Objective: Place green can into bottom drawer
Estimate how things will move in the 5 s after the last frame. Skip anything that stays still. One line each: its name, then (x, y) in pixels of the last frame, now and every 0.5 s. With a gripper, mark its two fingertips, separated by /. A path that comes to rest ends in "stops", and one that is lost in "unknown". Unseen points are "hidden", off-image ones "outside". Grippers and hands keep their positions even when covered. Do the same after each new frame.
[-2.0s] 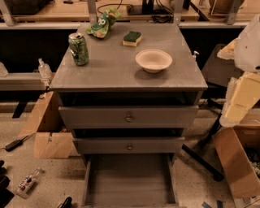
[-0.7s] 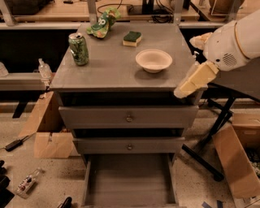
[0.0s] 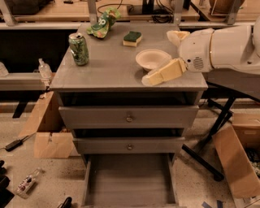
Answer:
green soda can: (79, 49) (79, 49) (79, 49) (79, 49) (79, 49) (79, 49) (79, 49) (79, 49) (78, 49) (77, 48) (79, 44)
robot gripper: (144, 82)/(168, 34) (135, 78)/(158, 31) (108, 66)/(132, 25) (96, 63)/(119, 24) (88, 61)/(112, 24) (83, 57)/(108, 25) (76, 53)/(102, 26) (66, 53)/(90, 31) (63, 50)/(79, 36) (66, 46)/(76, 36) (67, 42)/(78, 31)

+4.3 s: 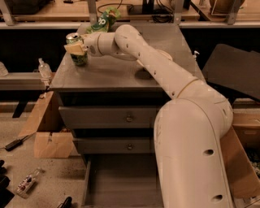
green soda can: (77, 49) (79, 45) (80, 41) (86, 37) (102, 46) (127, 75) (137, 92) (141, 103) (143, 121) (147, 141) (147, 153)
robot gripper: (65, 47)/(76, 37) (67, 43)/(77, 33) (68, 39)/(79, 28) (72, 36)/(85, 23) (86, 45)/(101, 29) (113, 75)/(126, 58) (125, 92)/(137, 76) (129, 102)/(141, 88) (132, 120)/(144, 108) (138, 141)/(148, 128) (139, 155)/(147, 141)

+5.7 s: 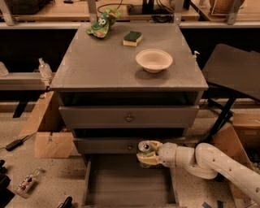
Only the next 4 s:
green soda can: (145, 154) (143, 166) (141, 172) (141, 174) (145, 175) (146, 175) (147, 176) (145, 175) (140, 175)
robot gripper: (137, 156)/(146, 142) (136, 168)/(143, 155) (134, 175)/(141, 162) (135, 177)/(140, 164) (139, 177)/(144, 166) (139, 178)/(145, 166) (140, 178)/(146, 167) (140, 180)/(146, 165) (139, 187)/(149, 161)

